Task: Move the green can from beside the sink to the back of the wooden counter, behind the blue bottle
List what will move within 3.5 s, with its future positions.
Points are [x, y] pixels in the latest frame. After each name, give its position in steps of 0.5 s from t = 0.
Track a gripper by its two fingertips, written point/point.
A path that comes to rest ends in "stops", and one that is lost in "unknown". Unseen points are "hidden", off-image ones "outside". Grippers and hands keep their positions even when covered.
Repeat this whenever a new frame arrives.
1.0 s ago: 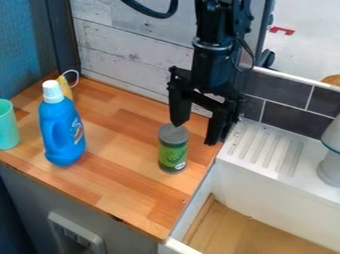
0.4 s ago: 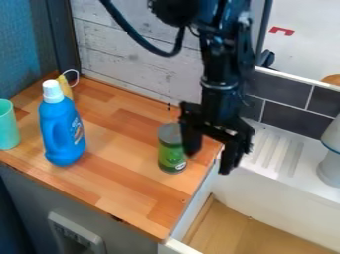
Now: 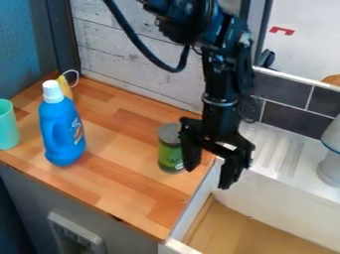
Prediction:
green can: [173, 148] [164, 140] [150, 125] [142, 114] [126, 107] [112, 101] stops
black robot gripper: [190, 170]/[224, 188] [173, 160]/[206, 175] [149, 144]/[182, 156] [124, 125]/[157, 128] [103, 112]/[137, 113] [81, 99]/[117, 103] [75, 96]/[111, 102] [46, 75]/[81, 86]

